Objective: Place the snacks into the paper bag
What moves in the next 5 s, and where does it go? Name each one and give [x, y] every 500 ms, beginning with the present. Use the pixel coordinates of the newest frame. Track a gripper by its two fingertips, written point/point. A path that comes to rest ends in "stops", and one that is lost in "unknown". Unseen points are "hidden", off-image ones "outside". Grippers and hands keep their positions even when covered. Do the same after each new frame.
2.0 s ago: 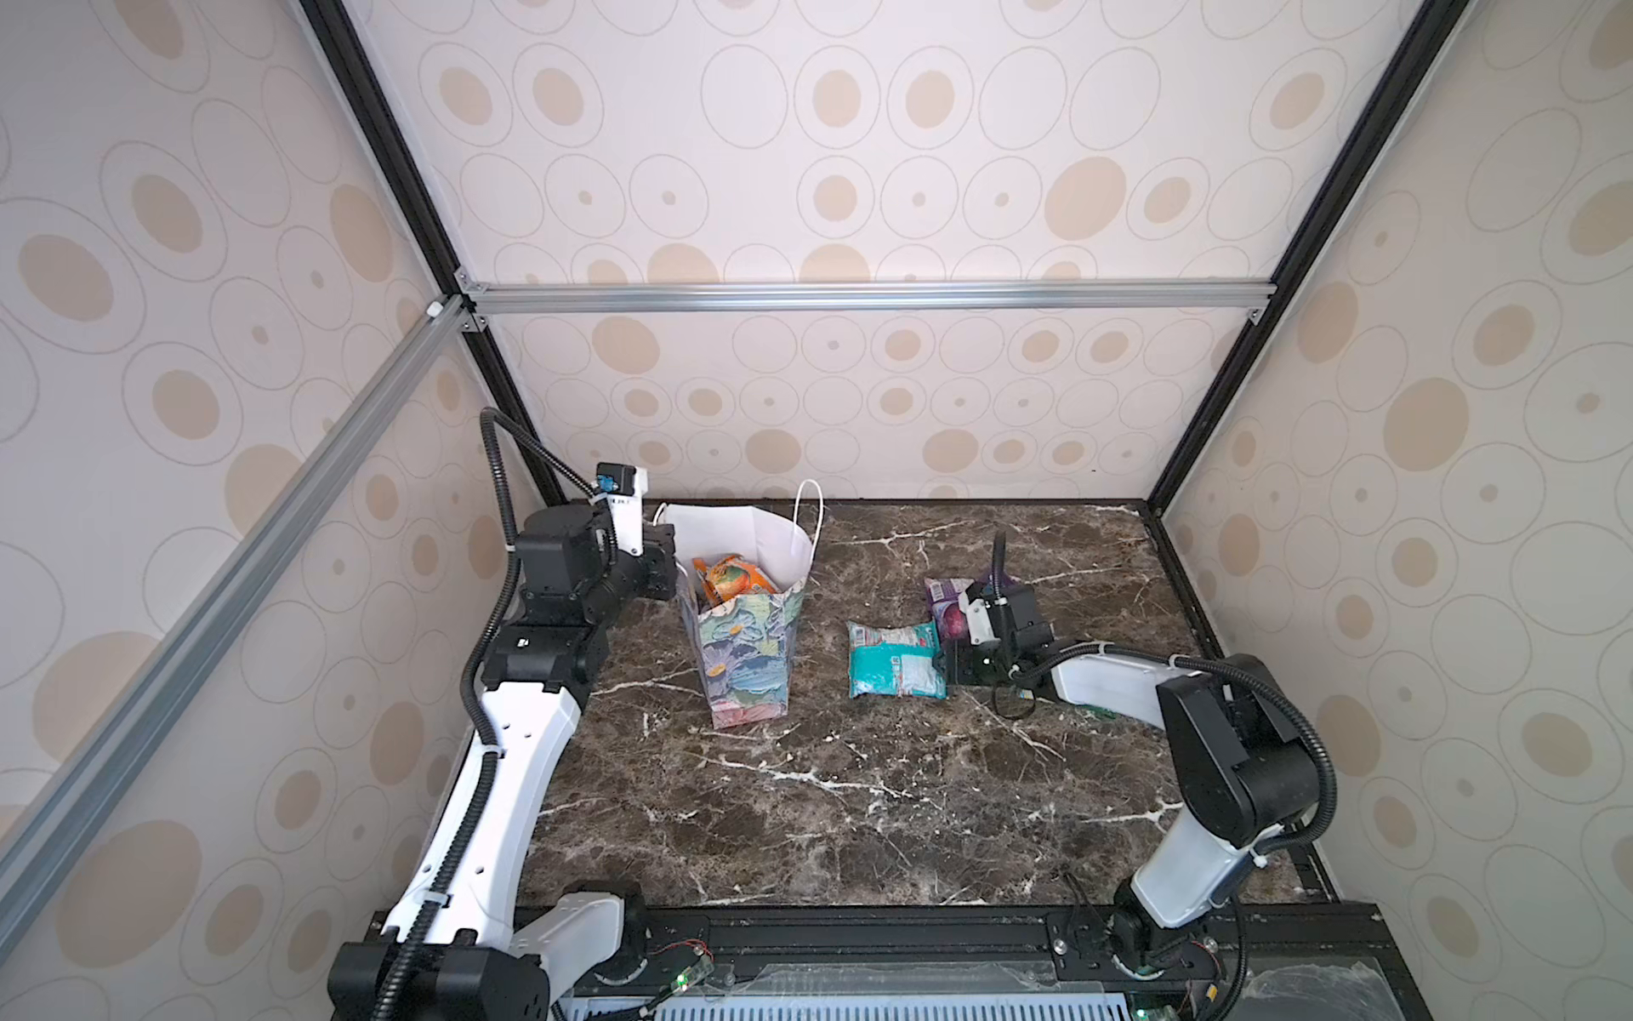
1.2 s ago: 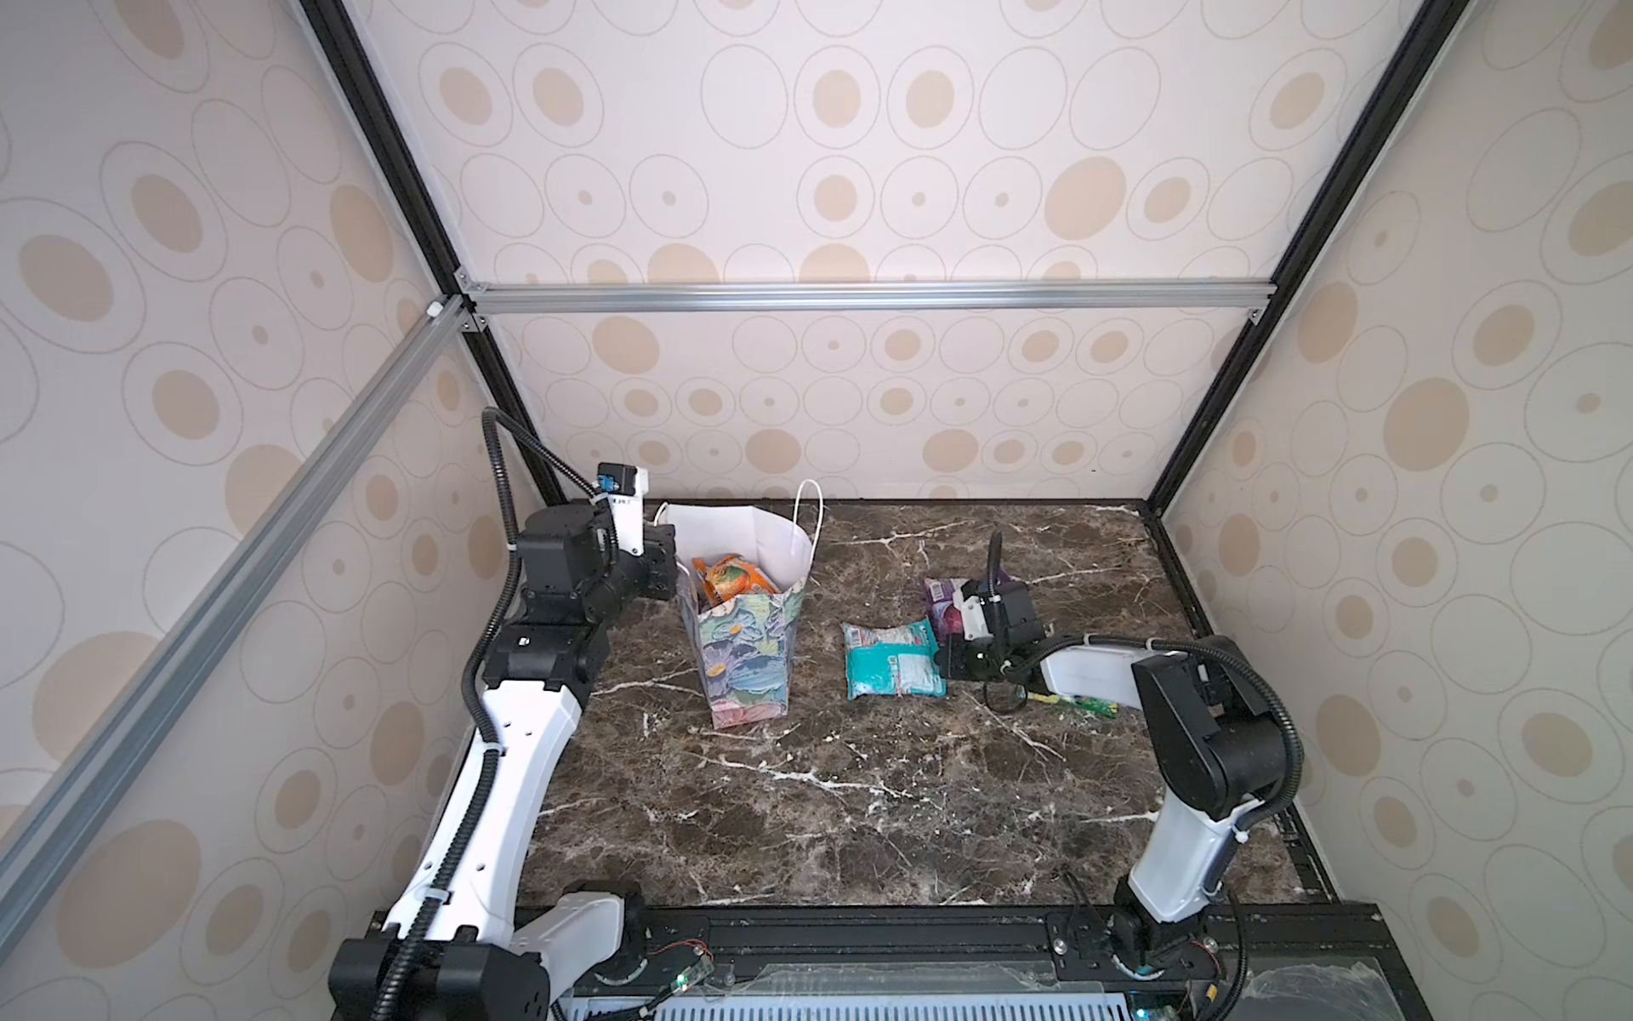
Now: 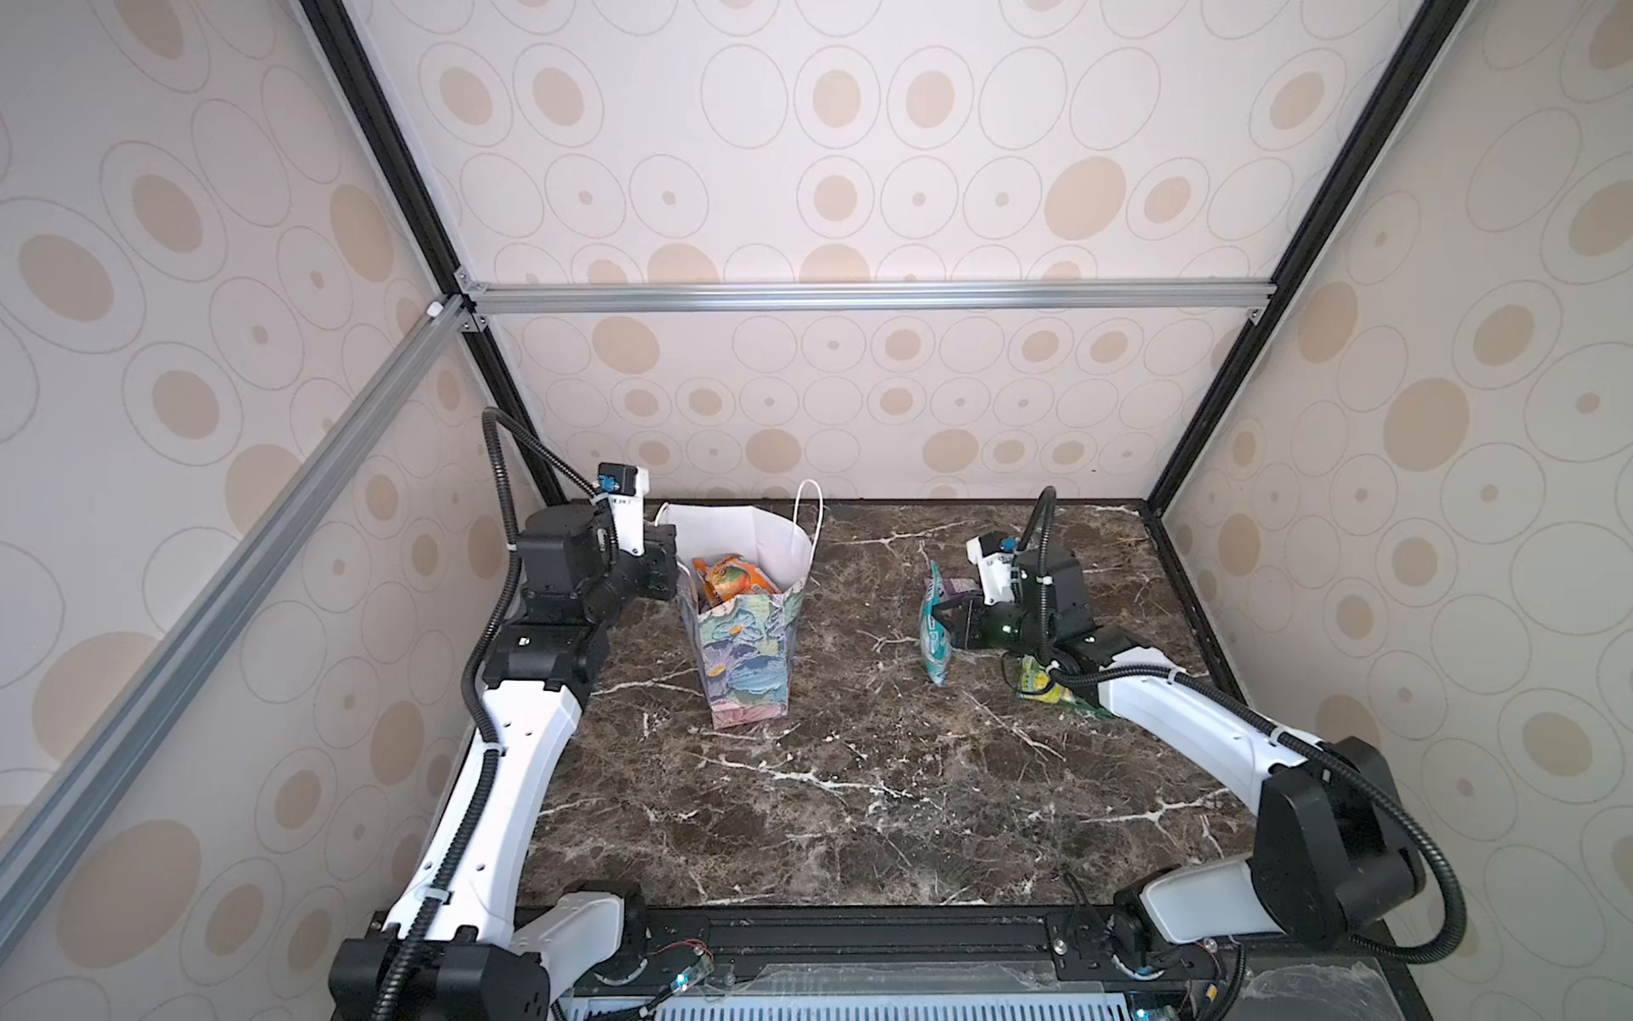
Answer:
teal snack packet: [934, 623] [924, 595] [890, 567] [880, 549] [800, 519] [738, 529] [729, 552] [738, 556] [758, 561] stops
right gripper: [934, 605]/[934, 615] [939, 579]/[939, 590] [911, 550]/[911, 560] [870, 528]/[870, 539] [787, 499]/[787, 509] [740, 507]/[742, 517] [728, 525]/[731, 535] [719, 528]/[724, 539] [762, 490]/[783, 522] [822, 498]/[837, 526] [798, 505]/[806, 523]

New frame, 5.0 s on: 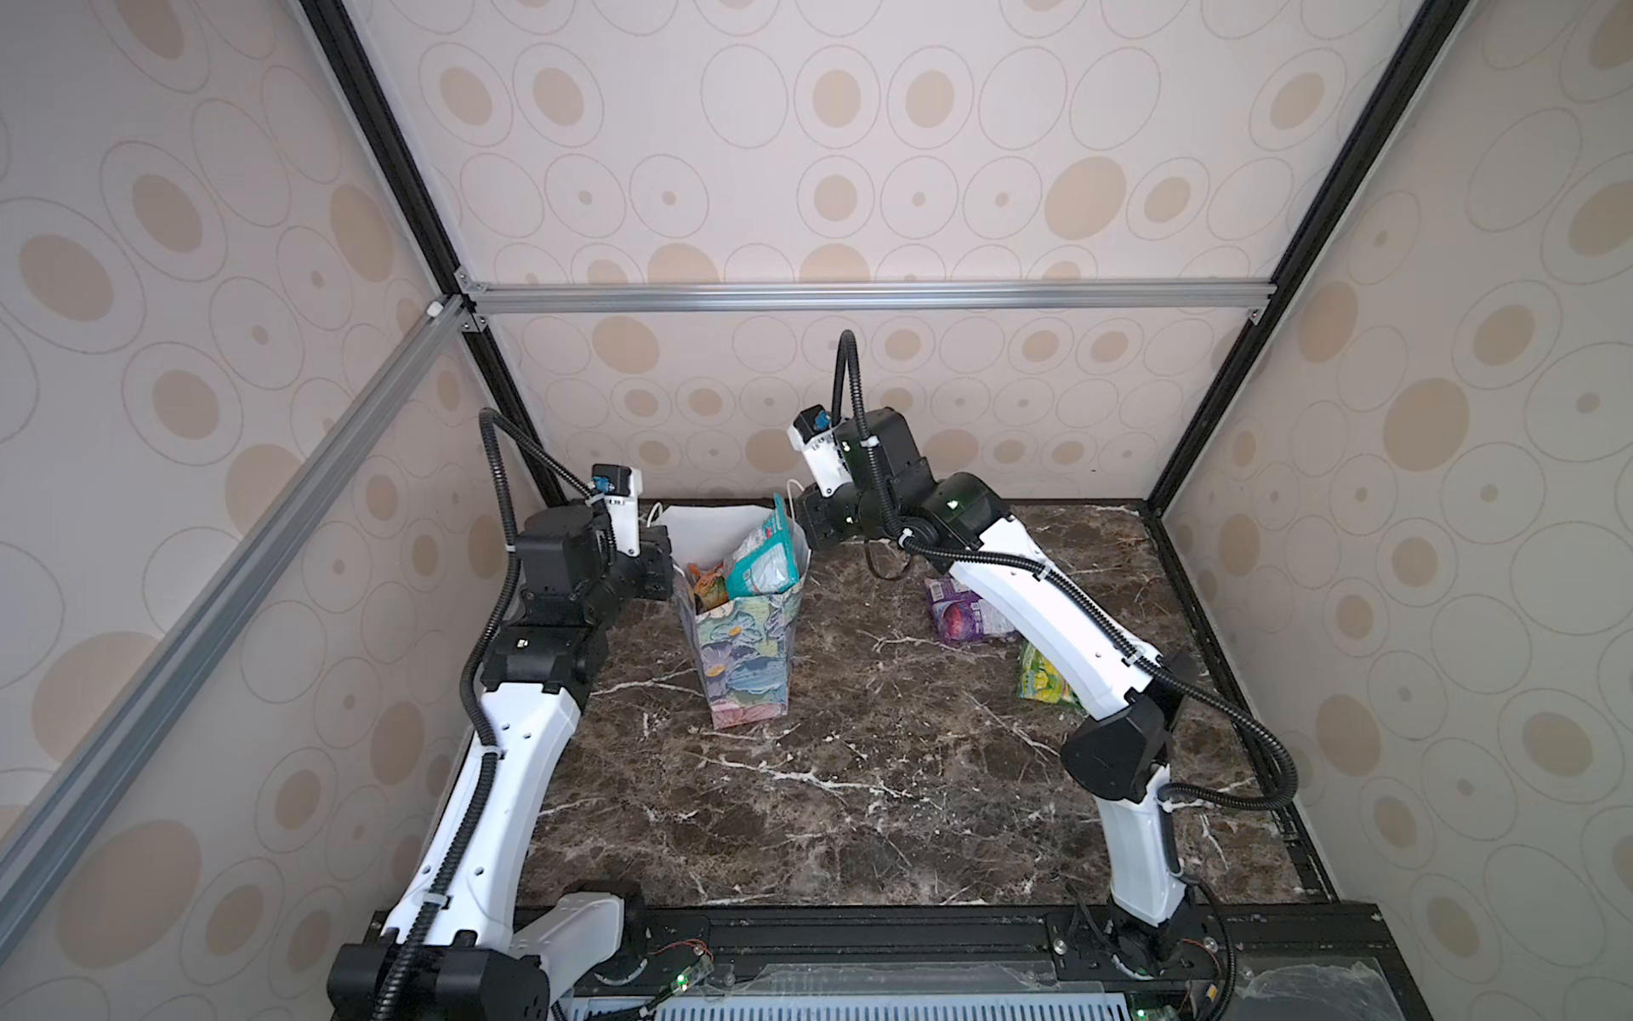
teal snack packet: [763, 562] [749, 556] [743, 584] [793, 613] [758, 615] stops
purple snack packet: [975, 610] [975, 610] [975, 610] [975, 610] [975, 610] [975, 610] [975, 610] [975, 610] [973, 606] [948, 540] [924, 475]
right gripper: [796, 505]/[804, 523] [784, 491]/[792, 503] [789, 509]/[797, 520] [870, 551]/[878, 567] [911, 523]/[929, 567] [1023, 567]/[1026, 600] [1012, 561]/[1012, 589] [995, 555]/[998, 579] [995, 565]/[998, 575] [960, 497]/[962, 507] [924, 429]/[926, 439]

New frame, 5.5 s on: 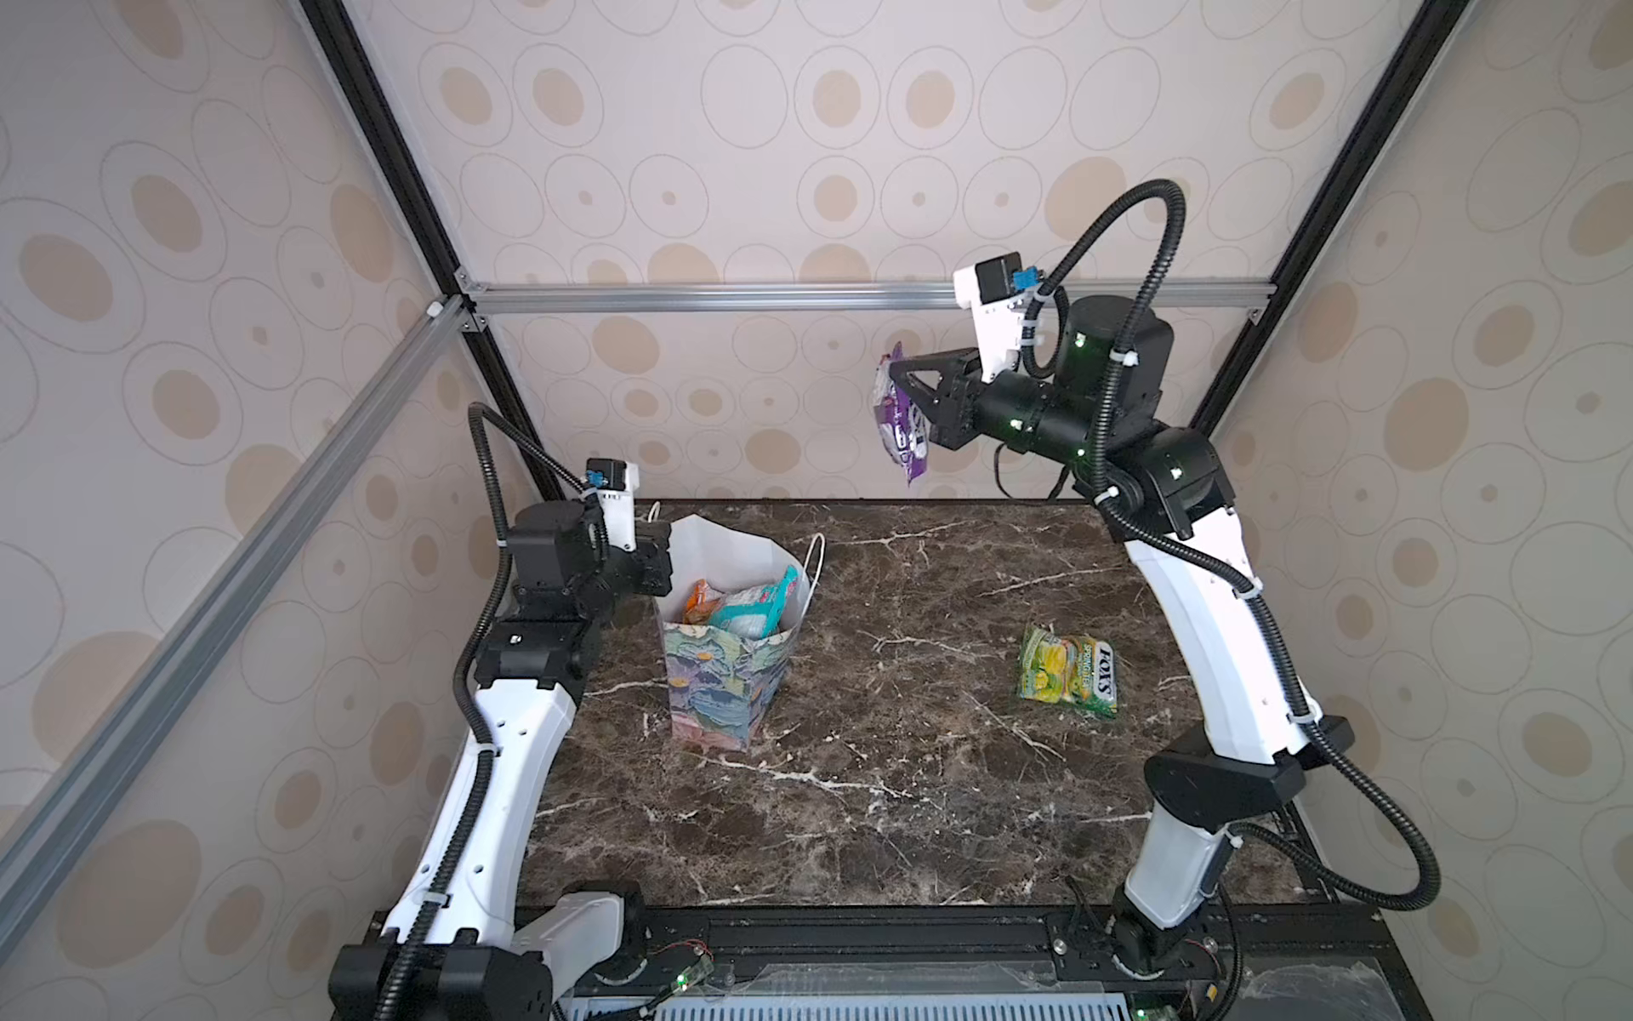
purple snack packet: [901, 414] [811, 457] [769, 482] [747, 506] [733, 523] [729, 541] [732, 563] [735, 585] stops
right gripper: [890, 365]/[893, 375] [817, 407]/[819, 417] [767, 437]/[770, 447] [734, 466]/[736, 476] [722, 471]/[724, 481] [725, 479]/[733, 493] [735, 499]/[752, 520] [745, 518]/[771, 546] [969, 545]/[978, 581] [1092, 624]/[1089, 653] [1106, 651]/[1103, 677]

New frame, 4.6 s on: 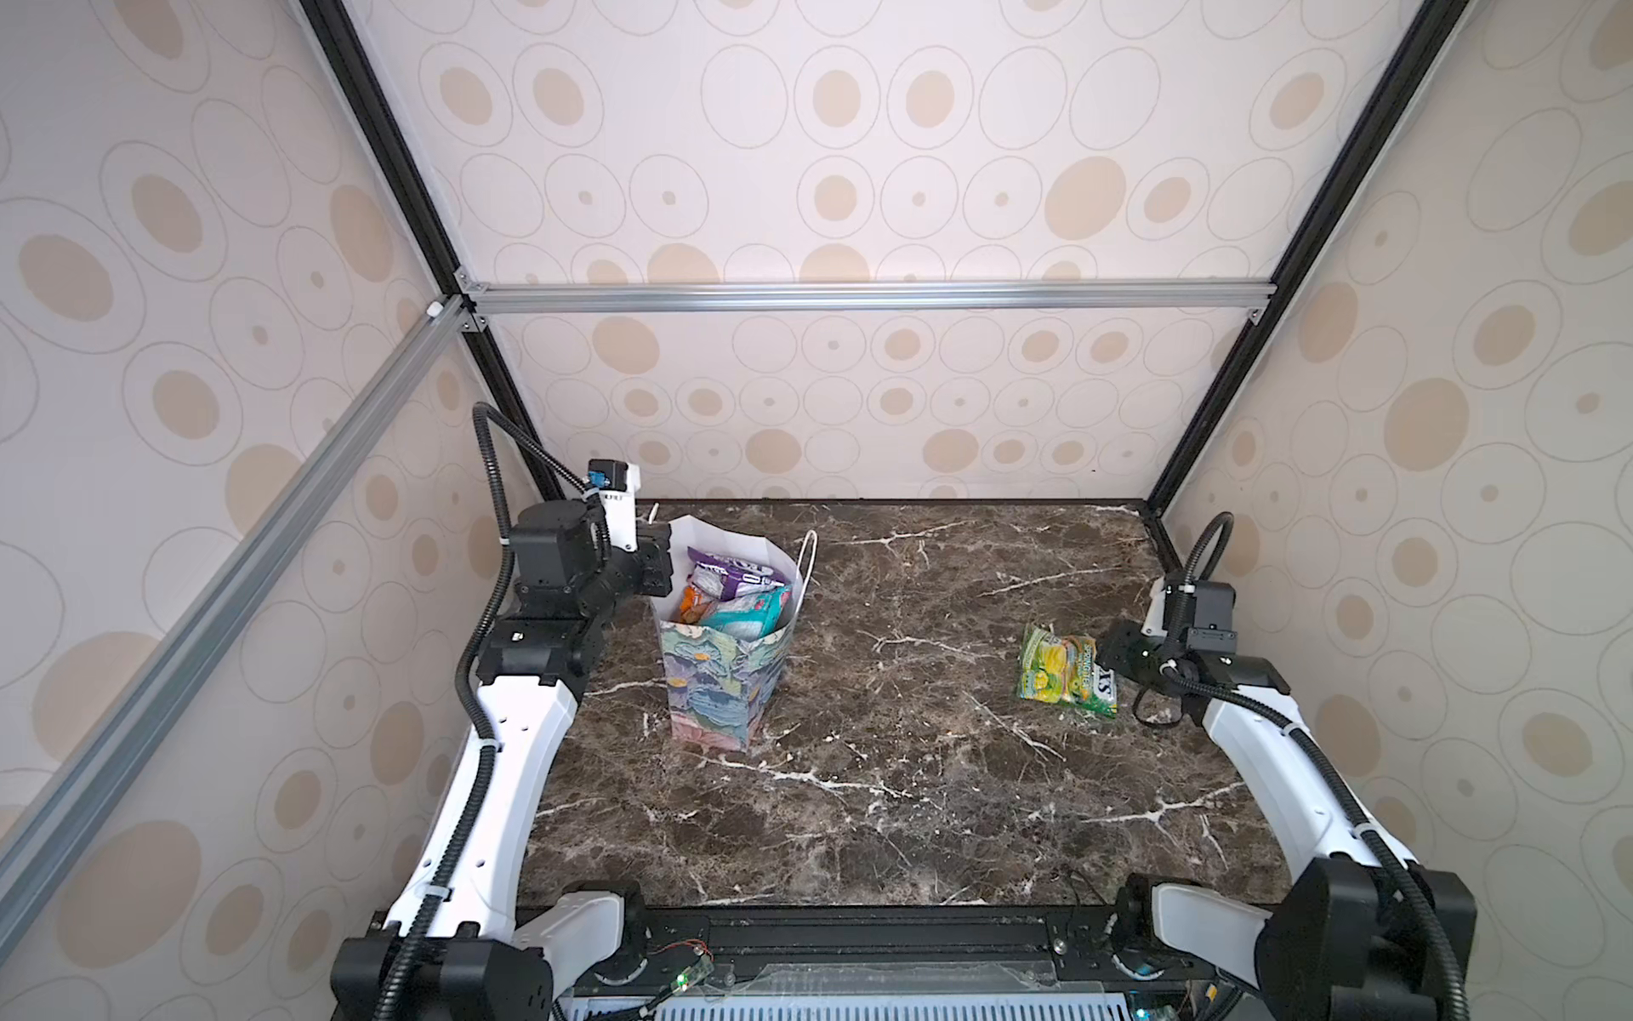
yellow-green Fox's candy packet: [1069, 671] [1069, 671] [1064, 669] [1054, 664] [1059, 664] [1069, 651] [1030, 589] [949, 510] [787, 485] [726, 495] [720, 572]
right gripper: [1105, 636]/[1100, 664] [1107, 653]/[1103, 679] [1104, 663]/[1102, 684] [1098, 666]/[1098, 679] [1105, 661]/[1105, 671] [1102, 641]/[1102, 651] [1056, 574]/[1056, 584] [980, 495]/[980, 505] [822, 469]/[822, 480] [752, 476]/[754, 486] [726, 539]/[729, 550]

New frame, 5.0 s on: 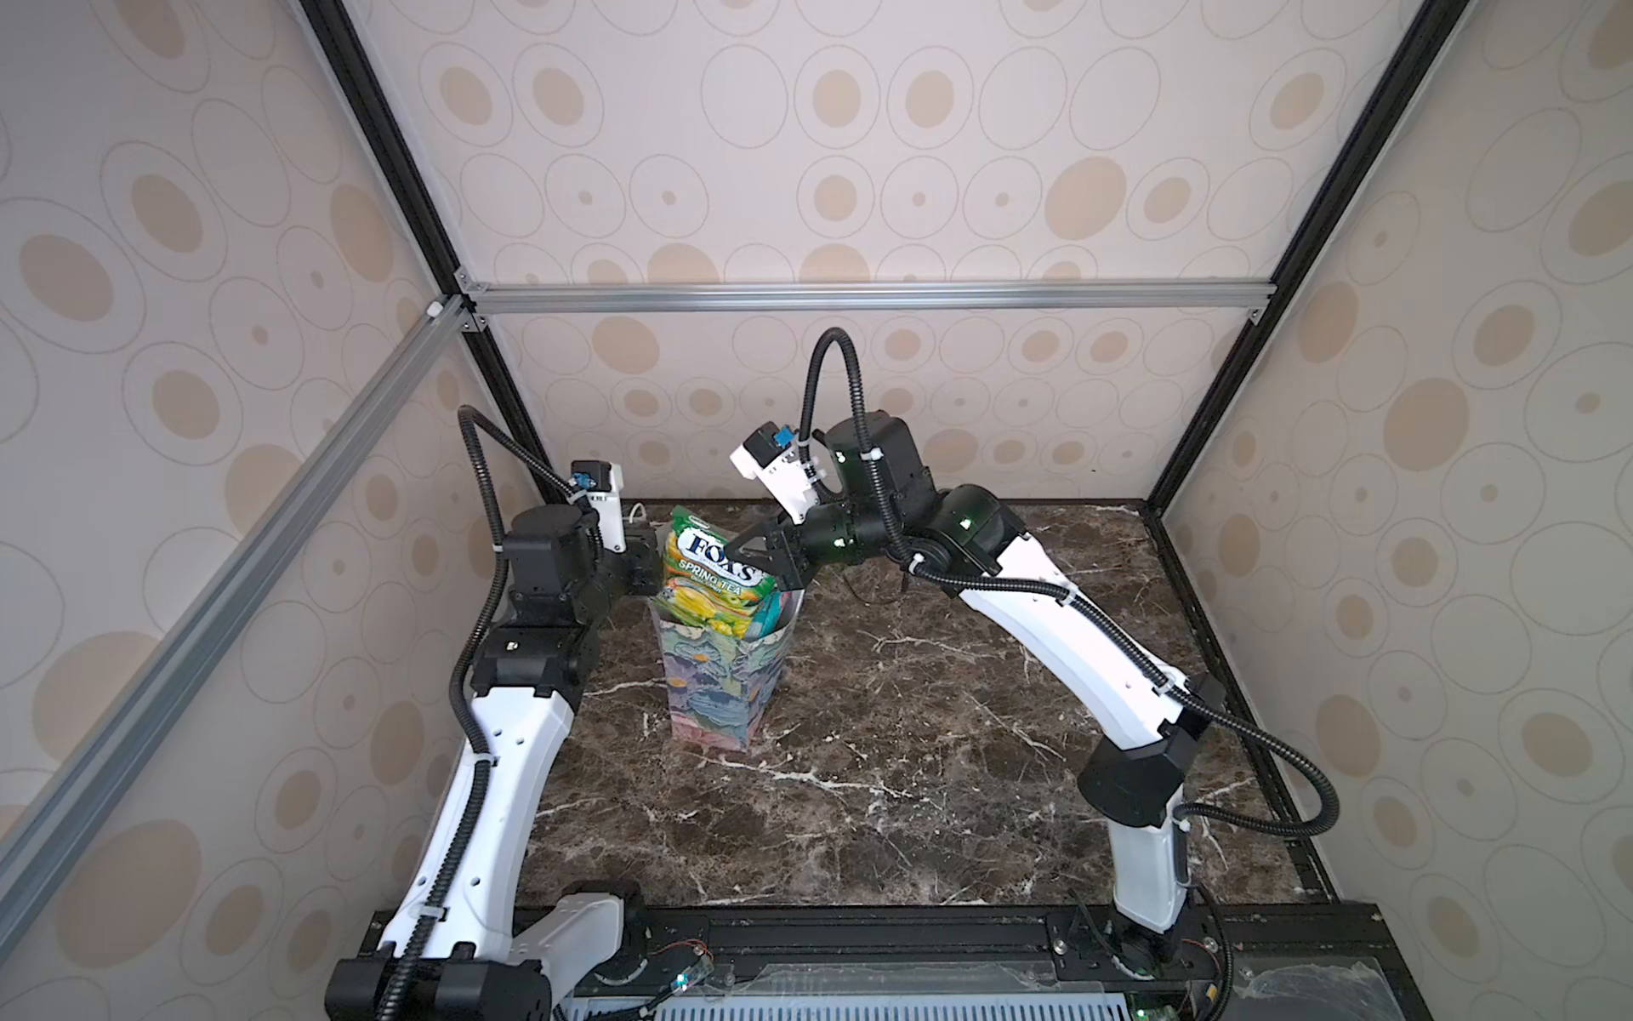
patterned paper bag: [725, 628] [725, 628] [727, 628] [730, 628] [730, 628] [730, 628] [730, 628] [730, 628] [771, 605] [809, 607] [816, 607]
purple snack packet: hidden hidden [735, 587] [743, 587] [743, 587] [743, 587] [743, 587] [743, 587] [771, 556] [807, 567] [814, 569]
yellow-green Fox's candy packet: [719, 577] [722, 587] [727, 610] [737, 607] [737, 607] [737, 607] [737, 607] [737, 607] [776, 569] [818, 582] [829, 585]
orange snack packet: hidden hidden hidden [702, 615] [702, 615] [702, 615] [702, 615] [702, 615] hidden [773, 595] [773, 597]
left gripper: [661, 556]/[661, 567] [661, 556]/[661, 567] [663, 556]/[663, 567] [661, 567]/[661, 577] [665, 567]/[665, 577] [668, 567]/[668, 577] [669, 567]/[669, 577] [669, 567]/[669, 577] [697, 528]/[697, 539] [728, 539]/[728, 549] [667, 553]/[682, 582]
right gripper: [725, 544]/[727, 554] [722, 556]/[727, 567] [717, 564]/[732, 582] [811, 528]/[827, 564] [839, 541]/[850, 577] [824, 560]/[836, 596] [811, 562]/[822, 595] [796, 585]/[801, 600] [809, 526]/[814, 541] [845, 522]/[854, 539] [1038, 549]/[1036, 579]

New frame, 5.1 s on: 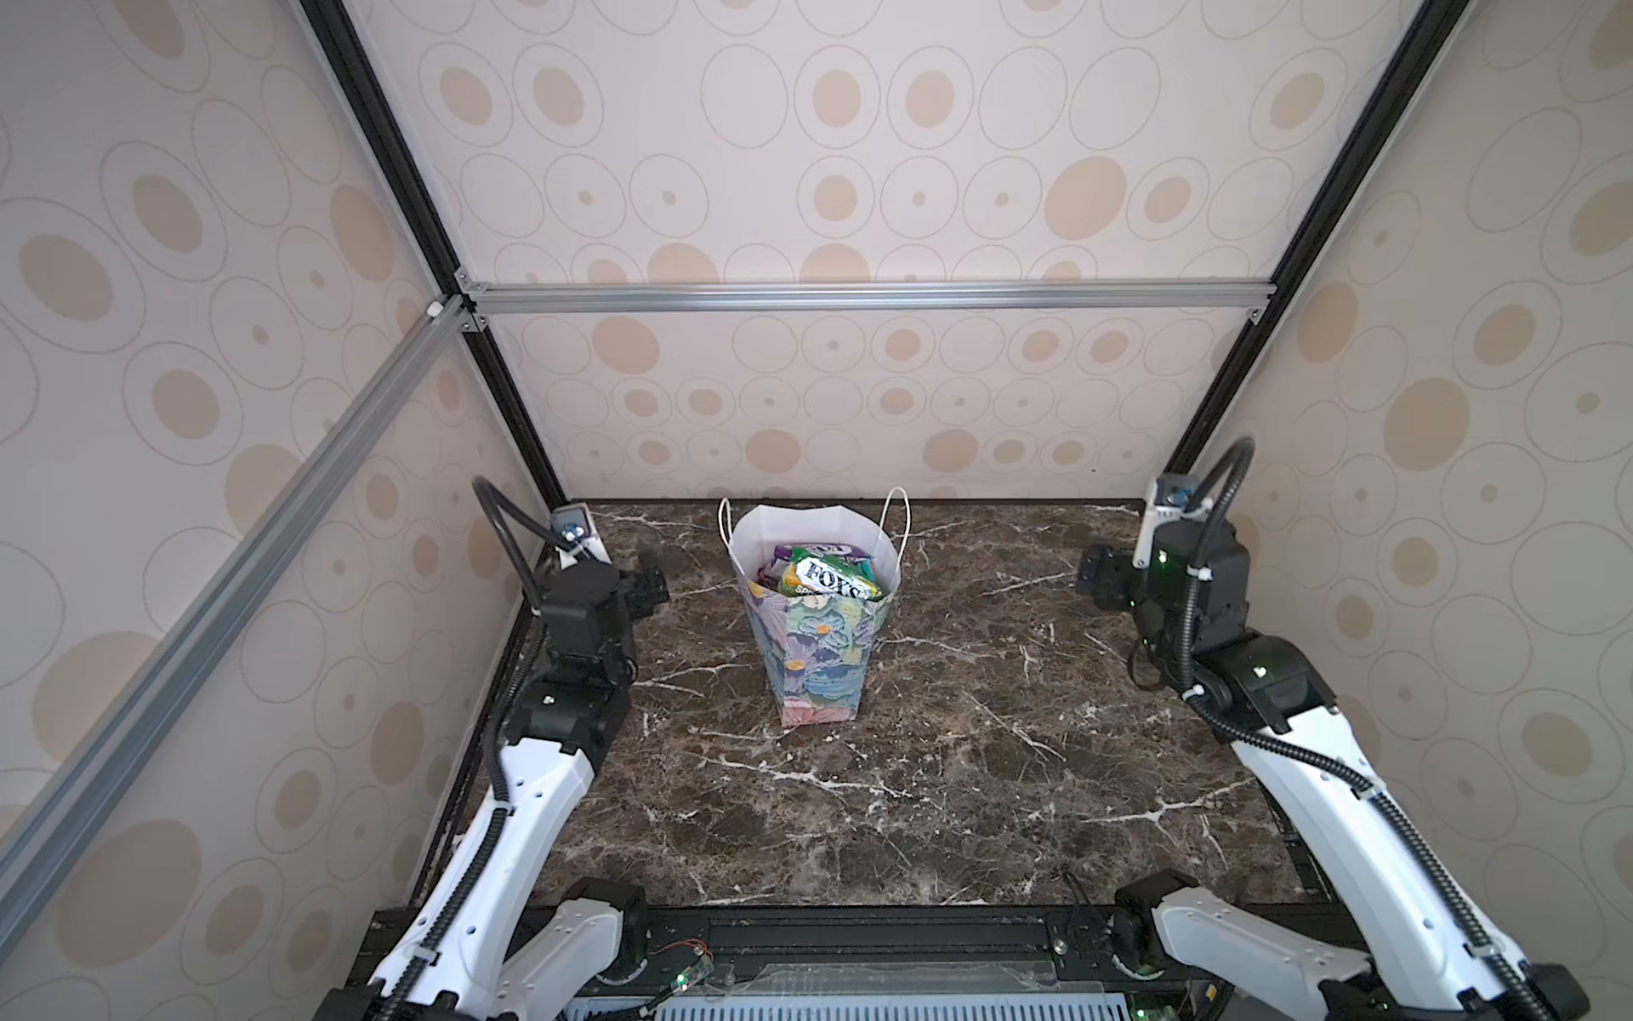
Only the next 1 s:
left gripper: [651, 556]/[669, 590] [658, 656]/[676, 687] [681, 643]/[691, 679]
right gripper: [1084, 556]/[1079, 590] [1056, 669]/[1056, 699] [1036, 653]/[1033, 684]

